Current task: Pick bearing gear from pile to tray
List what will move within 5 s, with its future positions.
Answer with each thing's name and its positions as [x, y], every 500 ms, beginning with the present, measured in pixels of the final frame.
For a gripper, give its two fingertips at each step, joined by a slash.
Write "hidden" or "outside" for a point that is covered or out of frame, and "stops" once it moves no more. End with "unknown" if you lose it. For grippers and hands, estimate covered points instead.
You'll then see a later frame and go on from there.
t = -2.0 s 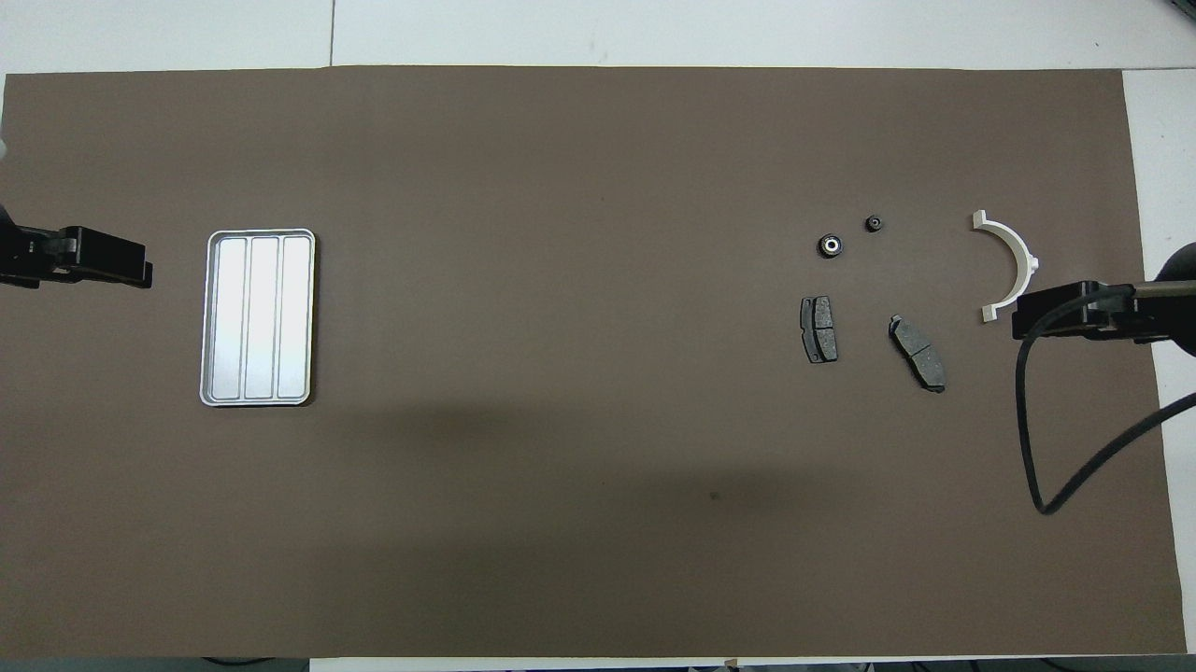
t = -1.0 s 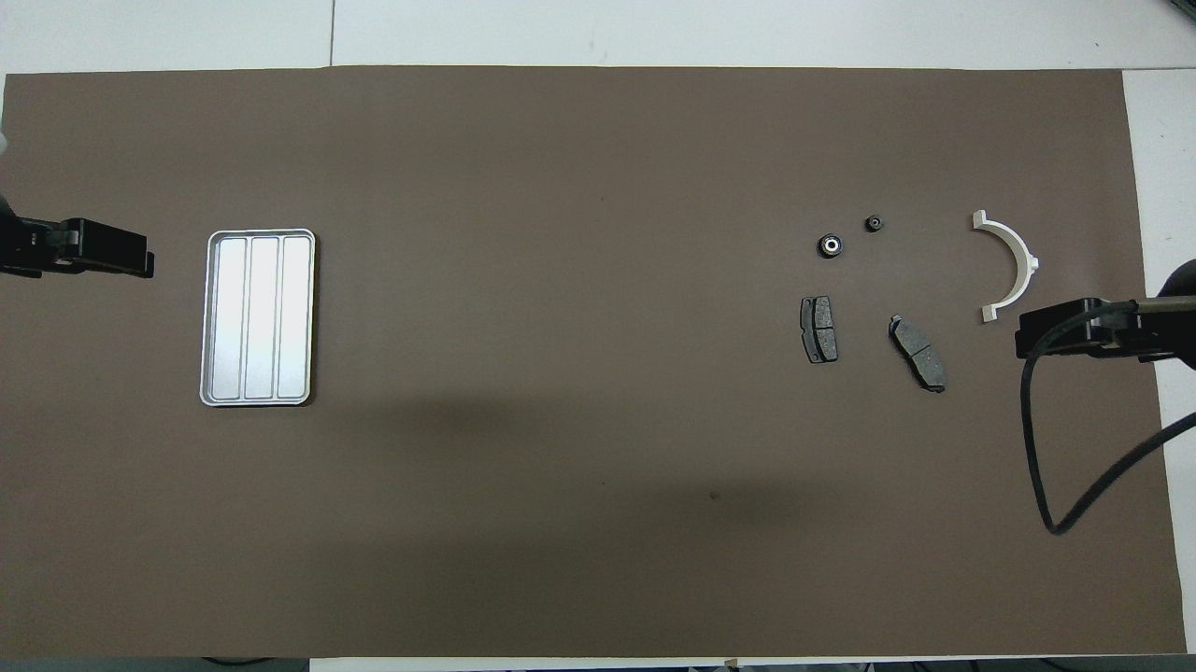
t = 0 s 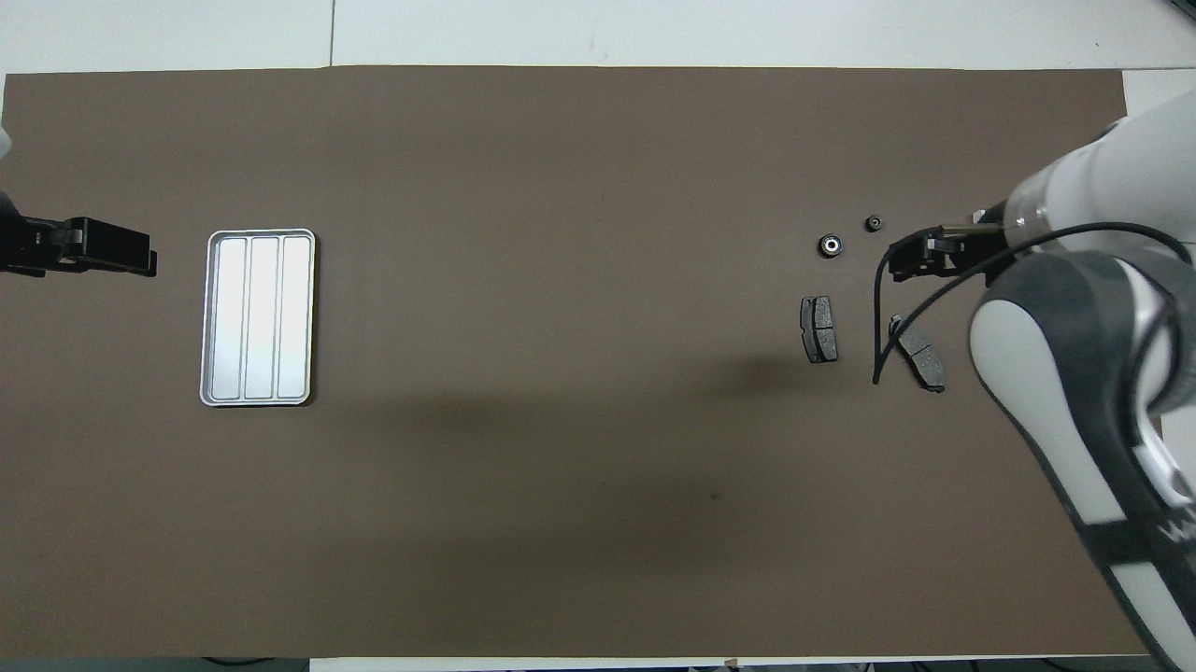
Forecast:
robot's left gripper: [142, 262]/[36, 264] [176, 283]/[76, 286] [204, 303]/[111, 307] [209, 306]/[116, 310] [210, 306]/[118, 310] [211, 307]/[119, 311] [212, 305]/[121, 310] [199, 309]/[108, 311] stops
robot's right gripper: [983, 277]/[898, 272] [882, 255]/[815, 245] [859, 254]/[797, 247] [858, 250]/[800, 243] [849, 245]/[807, 239] [838, 241]/[815, 238] [848, 239]/[823, 235] [830, 245]/[800, 240] [609, 321]/[582, 306] [570, 340]/[548, 326] [558, 337]/[537, 324]

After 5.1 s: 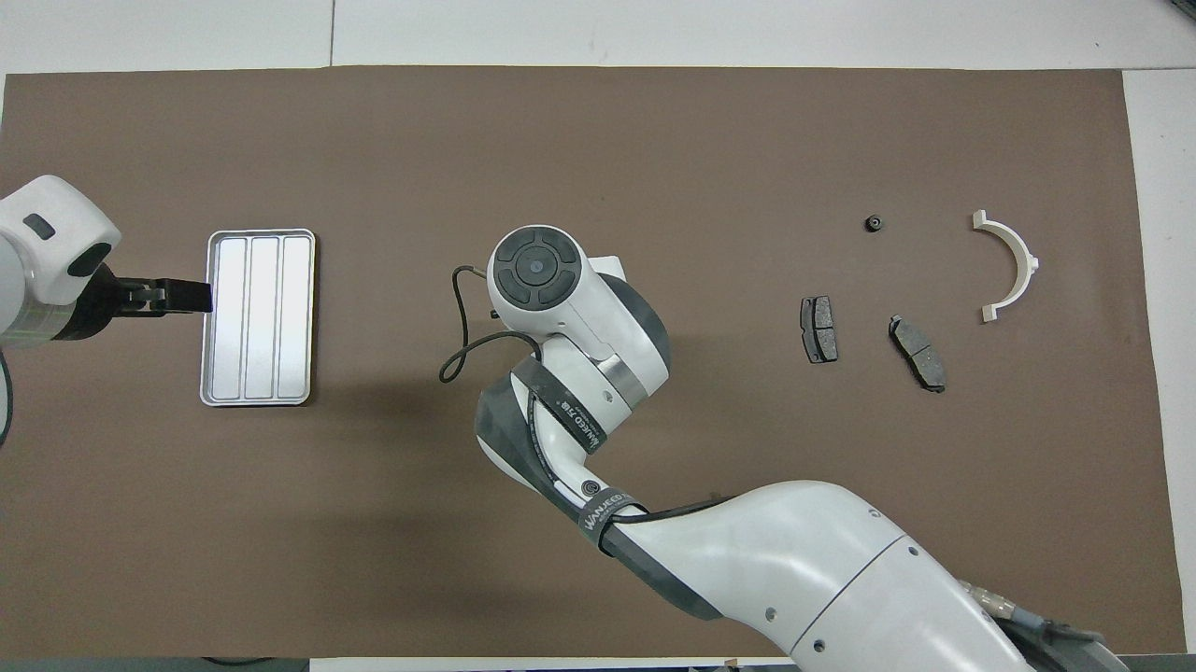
robot's left gripper: [200, 300]/[113, 303] [200, 299]/[113, 303] [203, 297]/[117, 302] [379, 273]/[294, 290] [558, 322]/[483, 333] [581, 333]/[514, 340] [573, 328]/[507, 334] [573, 332]/[508, 337] [571, 339]/[508, 344] [558, 340]/[533, 342] [519, 295]/[495, 298]
robot's right gripper: [558, 336]/[537, 323] [563, 340]/[542, 326] [602, 336]/[546, 300] [803, 233]/[731, 211] [944, 214]/[871, 198] [929, 221]/[864, 205] [919, 221]/[856, 204] [900, 232]/[844, 215] [890, 229]/[852, 217] [892, 227]/[865, 219] [884, 225]/[869, 220]

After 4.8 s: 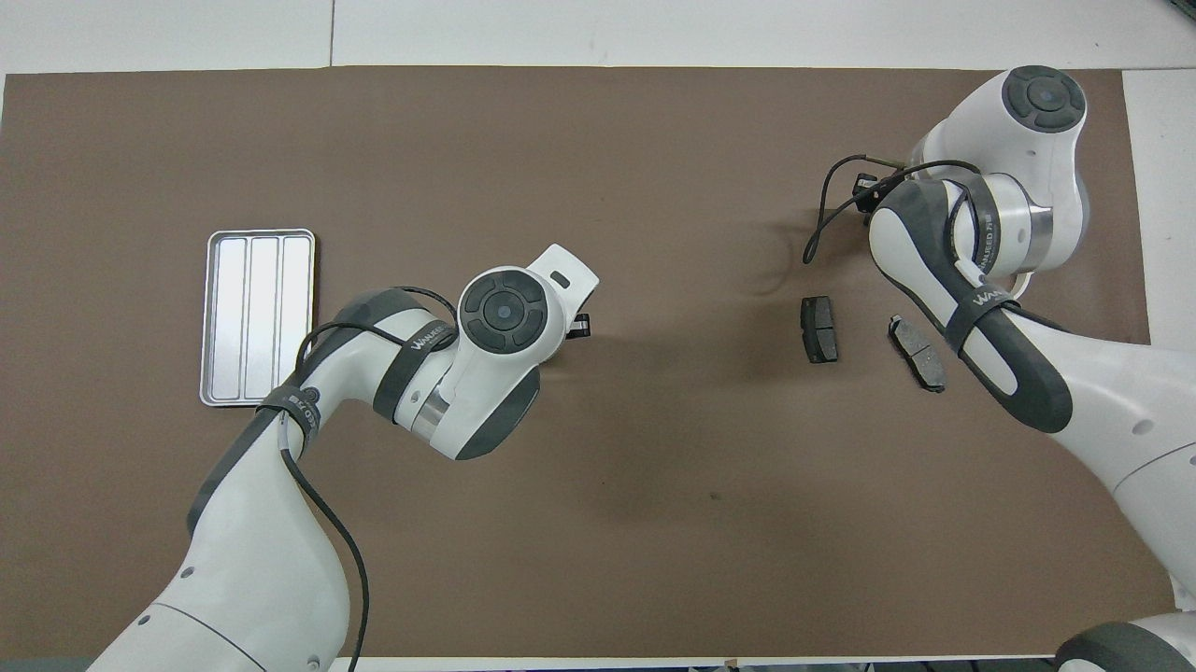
robot's left gripper: [549, 328]/[525, 330] [362, 232]/[333, 234] [167, 257]/[137, 256] [230, 326]/[204, 325] [250, 340]/[225, 339] [265, 342]/[241, 340] [275, 343]/[237, 340] [229, 287]/[152, 280] [388, 251]/[305, 259] [562, 311]/[490, 319] [562, 311]/[496, 318]
robot's right gripper: [884, 225]/[869, 220] [884, 225]/[869, 220] [921, 220]/[903, 217] [767, 247]/[747, 240] [592, 315]/[576, 304] [555, 343]/[542, 333] [564, 337]/[551, 327] [634, 292]/[587, 252] [782, 231]/[717, 196] [833, 227]/[761, 203] [905, 211]/[830, 198]

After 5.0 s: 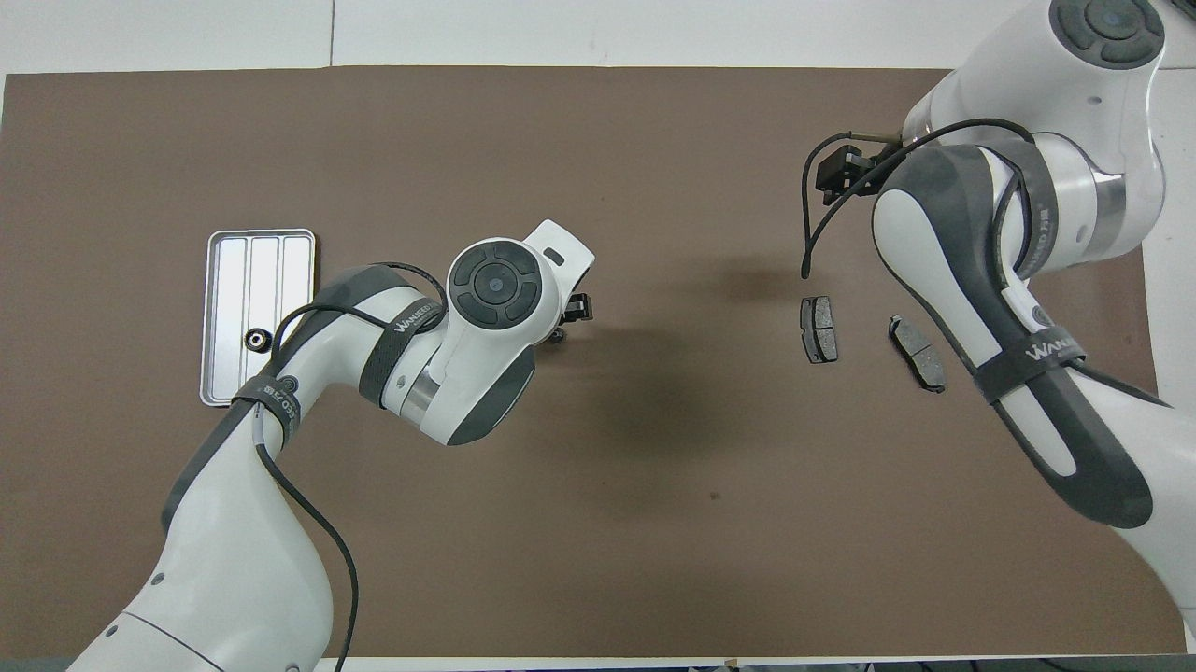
robot's left gripper: [564, 311]/[497, 318] [565, 316]/[499, 324] [588, 330]/[523, 338] [587, 337]/[524, 345] [585, 339]/[526, 346] [579, 332]/[521, 338] [573, 329]/[525, 334] [556, 328]/[540, 329] [450, 257]/[433, 259] [195, 222]/[175, 222] [274, 257]/[257, 256]
robot's right gripper: [903, 212]/[829, 198] [965, 204]/[883, 202] [994, 212]/[910, 210] [1041, 234]/[945, 239] [1111, 287]/[1000, 294] [1094, 321]/[991, 323] [1108, 332]/[1000, 337] [1114, 331]/[1004, 337] [1114, 331]/[1004, 337] [1110, 331]/[1002, 337] [1103, 332]/[995, 337]

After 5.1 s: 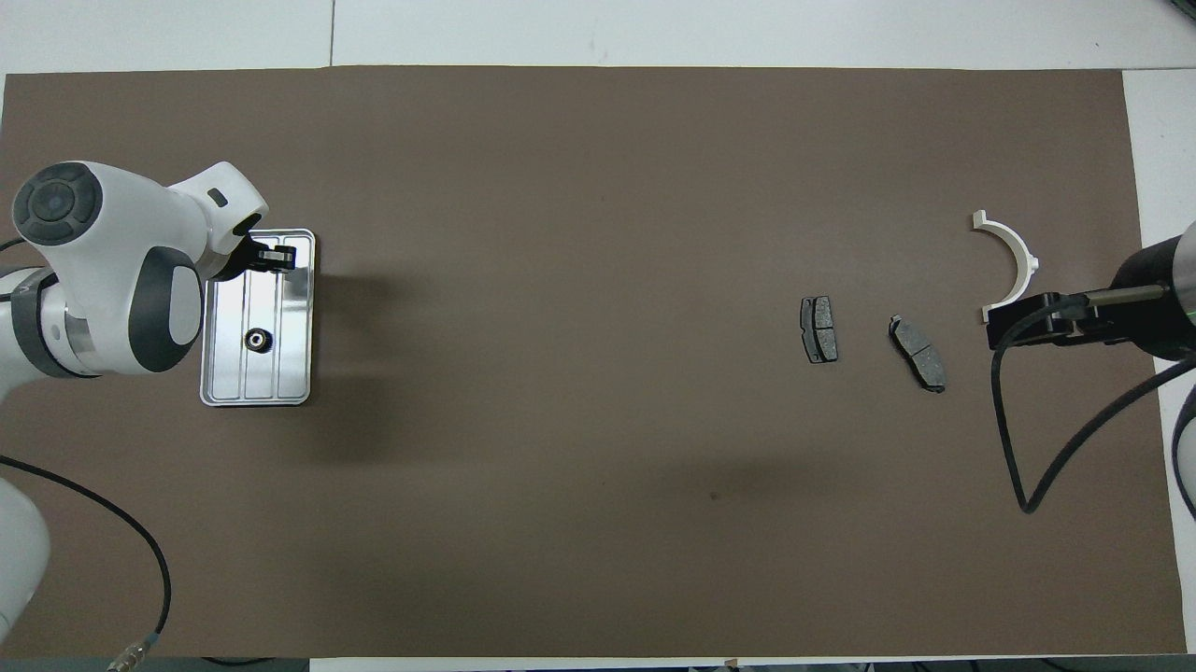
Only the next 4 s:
robot's left gripper: [279, 262]/[263, 261] [268, 281]/[251, 281] [274, 287]/[233, 286] [169, 206]/[81, 204] [104, 246]/outside [177, 322]/[76, 336] [181, 339]/[79, 352] [155, 341]/[48, 356] [156, 343]/[50, 357]

